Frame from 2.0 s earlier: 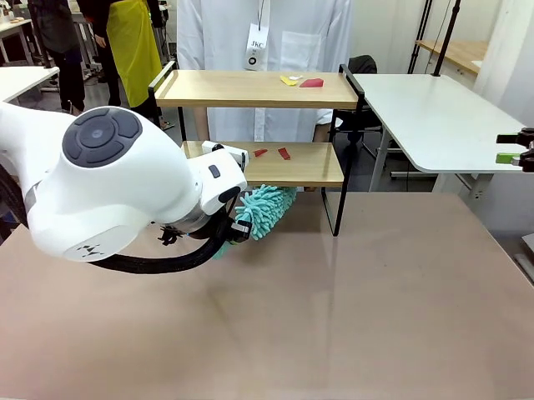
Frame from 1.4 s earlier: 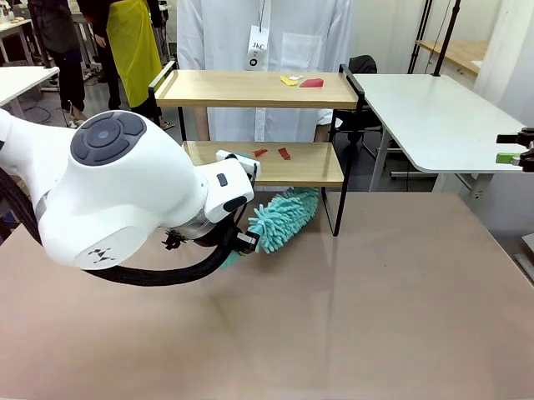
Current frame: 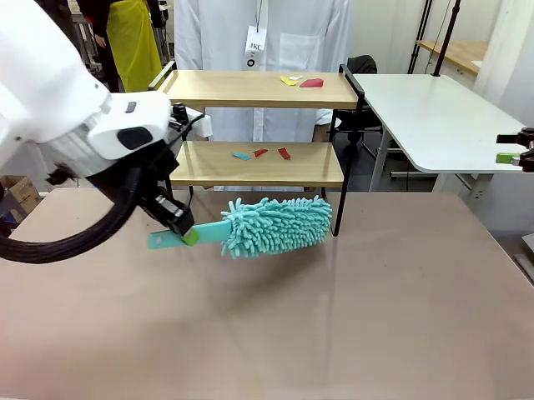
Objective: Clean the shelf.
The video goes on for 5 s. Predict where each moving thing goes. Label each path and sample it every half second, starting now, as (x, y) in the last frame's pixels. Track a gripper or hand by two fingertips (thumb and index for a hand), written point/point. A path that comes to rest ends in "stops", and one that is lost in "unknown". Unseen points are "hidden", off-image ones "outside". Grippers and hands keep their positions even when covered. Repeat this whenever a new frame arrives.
turquoise microfiber duster: (257, 229) (232, 253) (160, 267) (120, 260) (105, 258) stops
hand on the right: (305, 178)/(307, 189) (305, 178)/(307, 189) (306, 178)/(308, 189) (306, 178)/(308, 189) (306, 178)/(308, 189) (306, 178)/(308, 189) (284, 142)/(282, 149) (256, 96)/(249, 99) (228, 50)/(216, 49) (227, 64)/(217, 66) (226, 70)/(216, 73)
robot's left gripper: (192, 239)/(188, 237) (145, 253)/(142, 249) (55, 238)/(55, 234) outside outside stops

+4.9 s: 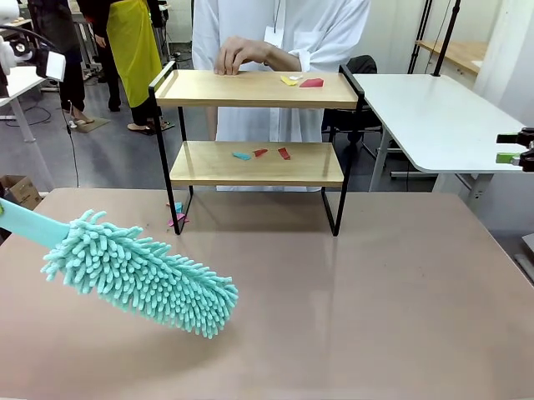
turquoise microfiber duster: (107, 260) (107, 260) (108, 257) (190, 173) (245, 116) (300, 59) (355, 2) (351, 9) (348, 17) (346, 58) (344, 81)
hand on the right: (226, 70)/(216, 73) (227, 70)/(217, 73) (228, 70)/(217, 73) (226, 70)/(216, 73) (253, 106)/(247, 111) (279, 142)/(278, 149) (306, 177)/(309, 188) stops
robot's left gripper: outside outside outside (63, 145)/(64, 146) (136, 14)/(135, 21) outside outside outside (359, 17)/(350, 18) (356, 60)/(348, 61) (354, 99)/(346, 99)

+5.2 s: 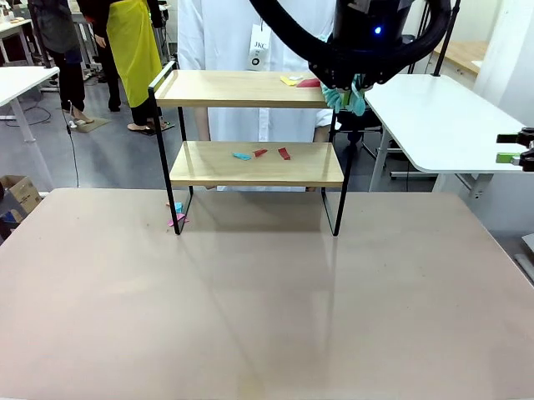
turquoise microfiber duster: (344, 85) (324, 85) (286, 82) (240, 77) (190, 69) (140, 60) (138, 35) (155, 36) (174, 32) (200, 18) (235, 40)
yellow paper scrap: (288, 81) (282, 81) (257, 81) (220, 99) (191, 142) (162, 185) (209, 195) stops
white paper scrap: (295, 78) (295, 78) hidden hidden hidden (169, 143) hidden hidden hidden hidden hidden
large pinkish-red paper scrap: (310, 83) (296, 84) (263, 84) (223, 99) (187, 137) (152, 175) (142, 207) stops
robot's left gripper: (355, 98)/(347, 98) (332, 101)/(324, 102) (294, 101)/(286, 101) (245, 97)/(237, 97) (191, 96)/(184, 96) (136, 67)/(128, 65) (137, 48)/(129, 47) (153, 48)/(145, 46) (147, 47)/(140, 47) (132, 33)/(127, 35) (139, 52)/(138, 52)

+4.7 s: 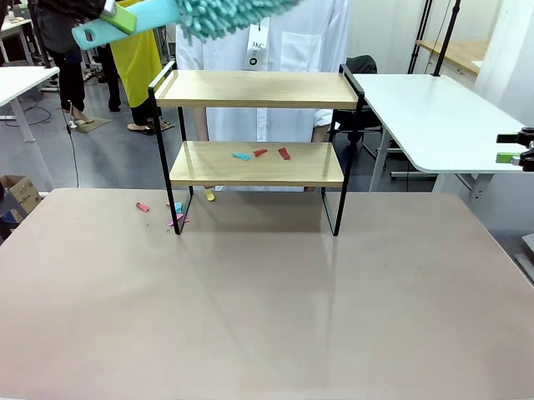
turquoise microfiber duster: (213, 8) (250, 62) (222, 158) (189, 243) (168, 260) stops
hand on the left: (214, 177)/(210, 188) (214, 177)/(210, 188) (214, 177)/(210, 188) (214, 177)/(209, 188) (214, 177)/(210, 188) (215, 177)/(211, 188) (227, 162)/(222, 174) (250, 140)/(244, 152) (270, 124)/(266, 132) (269, 135)/(264, 143) (270, 135)/(264, 143)
hand on the right: (305, 178)/(306, 189) (305, 178)/(307, 189) (305, 178)/(307, 189) (305, 178)/(306, 189) (305, 178)/(307, 189) (305, 178)/(307, 189) (306, 178)/(307, 189) (306, 178)/(308, 189) (307, 178)/(309, 189) (315, 178)/(318, 189) (317, 178)/(319, 189)
robot's left gripper: (133, 27)/(130, 29) (135, 76)/(135, 76) (103, 125)/(105, 123) (88, 204)/(91, 200) (67, 219)/(69, 215) (72, 225)/(75, 220) stops

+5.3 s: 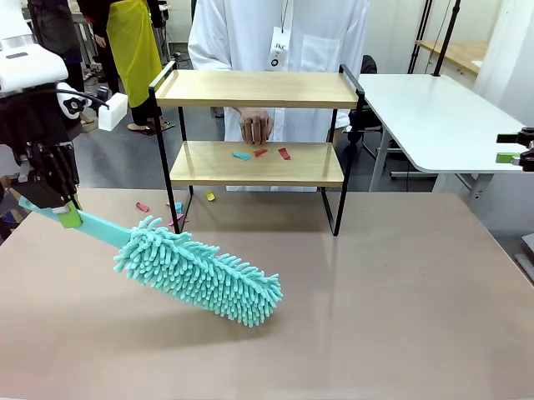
turquoise microfiber duster: (169, 262) (187, 253) (220, 216) (256, 172) (275, 162) (297, 156) (298, 148) (295, 139) (301, 141) (309, 154) (306, 163)
hand on the left: (270, 135)/(264, 143) (269, 134)/(264, 143) (262, 136)/(257, 146) (253, 139)/(248, 148) (224, 166)/(217, 177) outside outside (217, 177)/(213, 187) stops
hand on the right: (319, 178)/(320, 189) (312, 178)/(314, 189) (307, 178)/(309, 189) (303, 178)/(305, 189) (302, 178)/(303, 189) (303, 178)/(305, 189) (305, 178)/(307, 189) stops
robot's left gripper: (72, 224)/(75, 220) (81, 222)/(83, 217) (125, 215)/(126, 212) (180, 183)/(177, 181) (230, 176)/(225, 174) (251, 169)/(247, 167) (260, 164)/(254, 163) (271, 154)/(265, 153) (284, 162)/(278, 161) (304, 180)/(297, 179) (316, 202)/(309, 201)

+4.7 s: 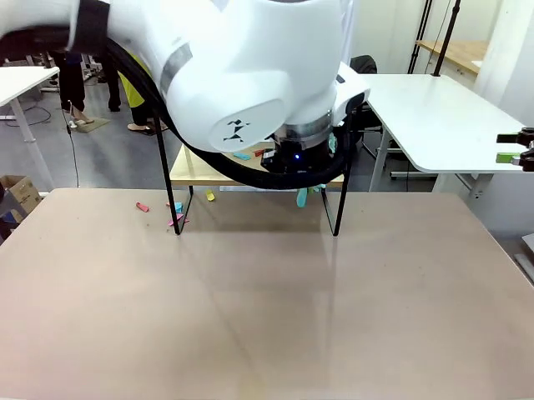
turquoise microfiber duster: (314, 162) (302, 163) (289, 165) (262, 166) (209, 168) (196, 166) (193, 161) (205, 157) (231, 160) (254, 161) (257, 181)
blue paper scrap: (241, 156) (241, 156) (241, 156) (241, 156) hidden hidden (164, 214) (163, 214) (163, 214) (163, 214) hidden
red triangular paper scrap: (260, 152) hidden hidden hidden hidden hidden (159, 217) (159, 217) (159, 217) (159, 217) hidden
robot's left gripper: (311, 189)/(304, 189) (316, 201)/(310, 200) (299, 195)/(293, 194) (263, 203)/(256, 202) (213, 205)/(206, 204) (167, 205)/(160, 204) (175, 205)/(168, 204) (201, 188)/(194, 187) (203, 193)/(197, 191) (209, 198)/(204, 196) (190, 202)/(186, 201)

